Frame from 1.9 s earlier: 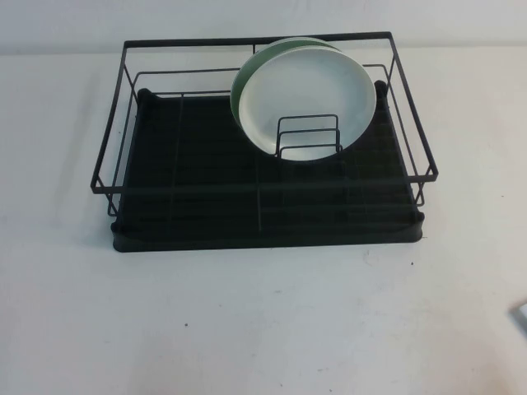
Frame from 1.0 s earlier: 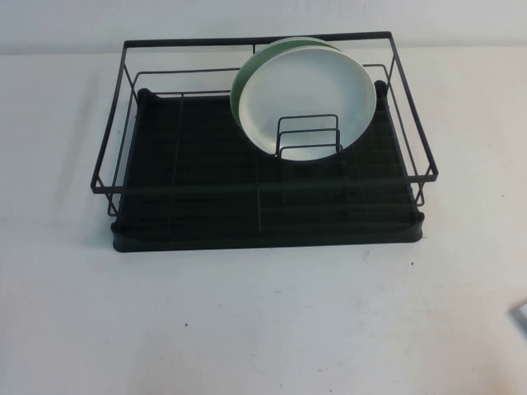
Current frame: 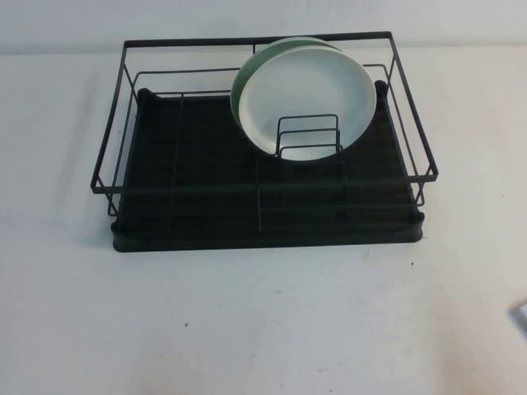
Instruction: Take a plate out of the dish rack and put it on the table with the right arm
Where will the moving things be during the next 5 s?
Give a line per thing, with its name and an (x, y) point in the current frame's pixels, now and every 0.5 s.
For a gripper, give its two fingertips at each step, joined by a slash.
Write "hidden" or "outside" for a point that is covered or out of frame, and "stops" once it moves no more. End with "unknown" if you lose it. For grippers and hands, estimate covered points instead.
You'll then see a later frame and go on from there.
white plate: (307, 104) (307, 104) (307, 104) (307, 104) (307, 104) (307, 104) (307, 104) (307, 104) (304, 98) (294, 26) (340, 1)
robot's right gripper: outside outside outside (441, 55)/(441, 55) (349, 74)/(366, 57) (338, 63)/(354, 41) (334, 72)/(349, 51) (336, 71)/(347, 56) (342, 62)/(344, 58) outside outside

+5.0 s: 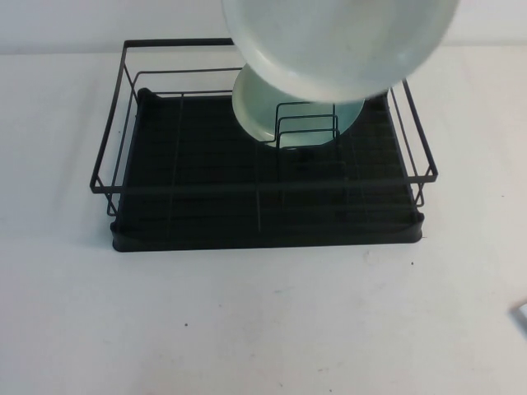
white plate: (340, 1) (339, 216) (321, 268) (317, 284) (316, 296) (314, 305) stops
robot's right gripper: outside (418, 198)/(421, 198) (385, 269)/(388, 270) (379, 282)/(382, 283) (377, 283)/(383, 285) (365, 256)/(387, 262) (417, 224)/(418, 224) outside outside outside outside

